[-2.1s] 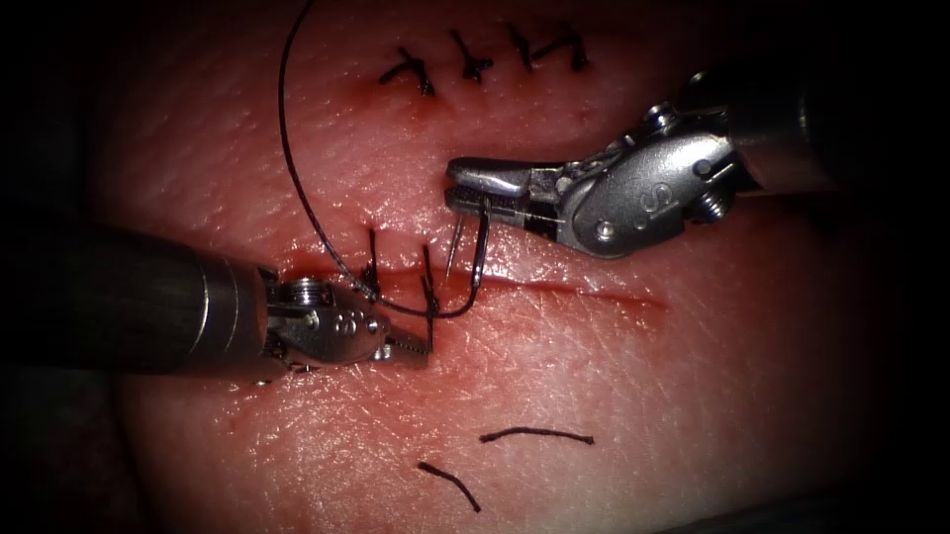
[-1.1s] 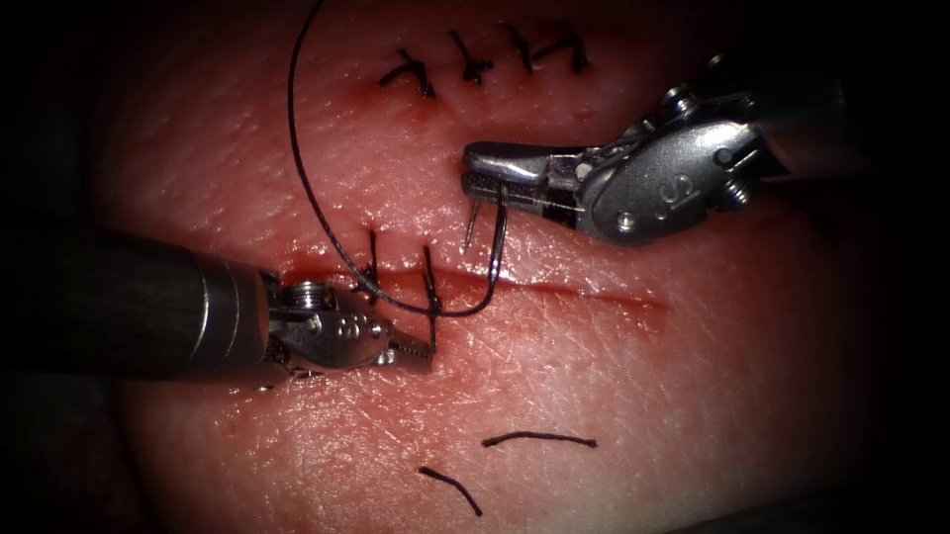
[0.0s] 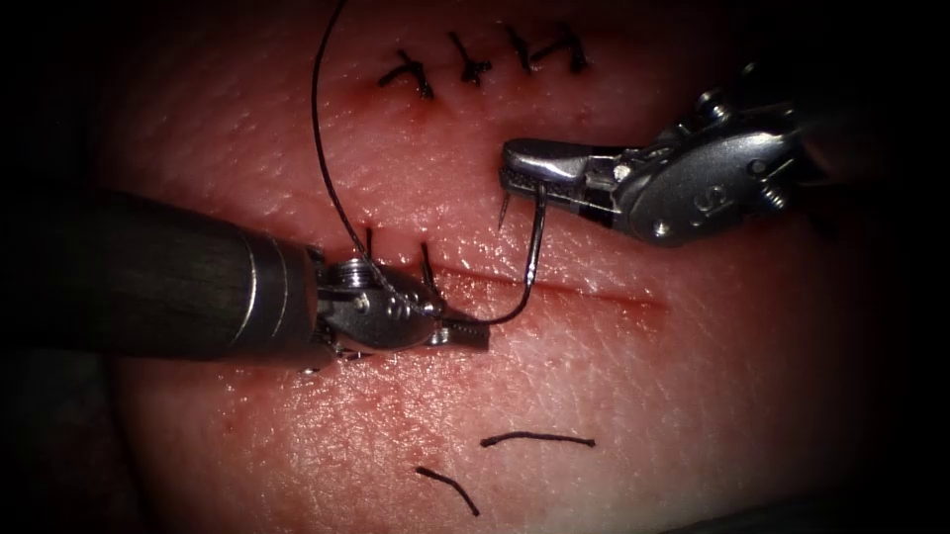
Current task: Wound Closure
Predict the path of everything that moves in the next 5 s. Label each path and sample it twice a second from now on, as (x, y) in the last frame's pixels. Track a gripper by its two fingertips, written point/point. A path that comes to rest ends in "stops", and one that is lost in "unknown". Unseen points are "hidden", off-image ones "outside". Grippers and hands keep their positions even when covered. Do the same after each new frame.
curved suture needle: (524, 227) (527, 235) (525, 246) (516, 259) (493, 282) (484, 310) (483, 319) (485, 323) (499, 314) (515, 291) (524, 259)
black suture thread: (347, 217) (345, 227) (339, 238) (326, 252) (318, 271) (332, 272) (336, 272) (334, 273) (339, 266) (351, 251) (367, 225)
left gripper: (490, 328)/(487, 344) (492, 341)/(490, 356) (491, 351)/(489, 366) (486, 358)/(483, 371) (479, 357)/(475, 372) (481, 353)/(478, 368) (485, 349)/(482, 364) (489, 344)/(486, 359) (498, 339)/(495, 354) (500, 347)/(497, 362) (494, 354)/(491, 368)
right gripper: (505, 151)/(502, 178) (507, 159)/(504, 184) (503, 170)/(500, 194) (493, 187)/(490, 209) (466, 233)/(463, 252) (461, 264)/(458, 284) (462, 273)/(459, 293) (465, 277)/(462, 297) (476, 261)/(473, 284) (489, 229)/(486, 252) (493, 196)/(489, 221)

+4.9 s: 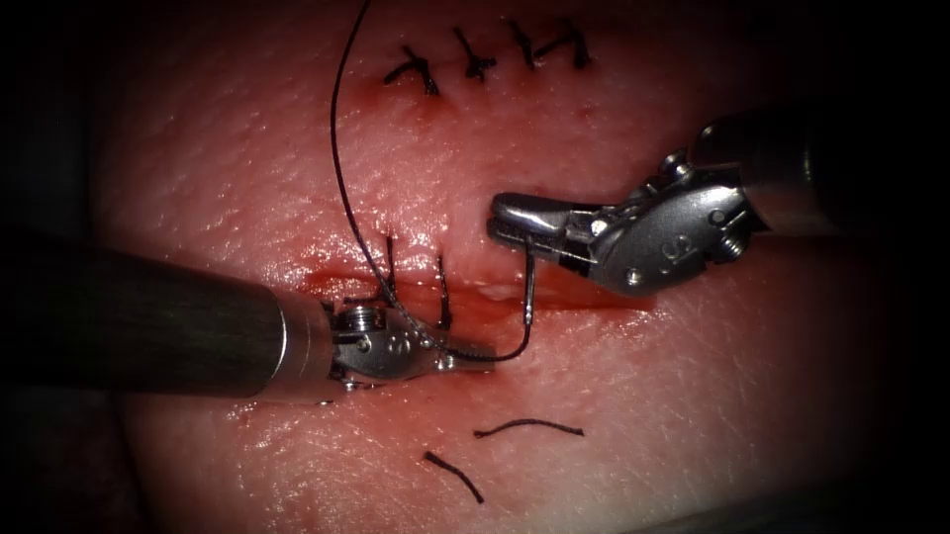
curved suture needle: (524, 268) (525, 223) (512, 227) (495, 243) (489, 266) (485, 307) (491, 311) (491, 297) (491, 294) (490, 284) (482, 308)
black suture thread: (359, 237) (398, 178) (383, 133) (327, 120) (311, 110) (316, 121) (309, 172) (313, 148) (312, 142) (328, 101) (329, 120)
right gripper: (493, 203)/(488, 228) (496, 165)/(493, 193) (488, 144)/(481, 174) (467, 148)/(459, 179) (463, 171)/(454, 197) (462, 221)/(453, 243) (475, 214)/(456, 279) (491, 168)/(478, 246) (477, 160)/(469, 215) (470, 175)/(464, 195) (472, 210)/(463, 228)

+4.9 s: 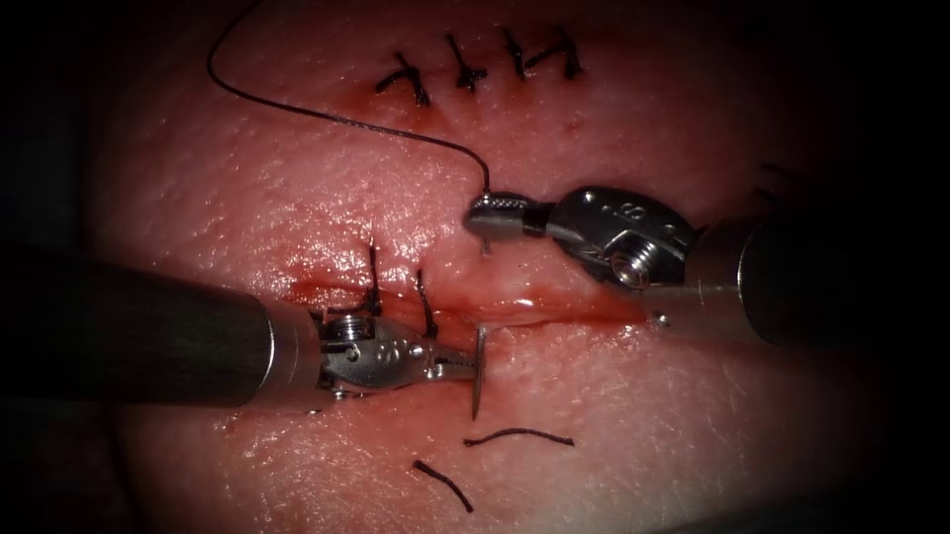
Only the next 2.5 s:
curved suture needle: (482, 303) (479, 329) (478, 332) (480, 311) (489, 298) (494, 292)
black suture thread: (328, 116) (334, 136) (322, 150) (336, 121) (346, 103) (360, 93)
left gripper: (482, 359)/(481, 374) (481, 359)/(479, 374) (478, 359)/(477, 374) (468, 353)/(467, 384) (483, 324)/(466, 416) (507, 319)/(490, 427)
right gripper: (472, 203)/(463, 221) (471, 239)/(463, 257) (468, 237)/(460, 257) (506, 220)/(494, 270) (521, 214)/(507, 271) (520, 215)/(507, 268)

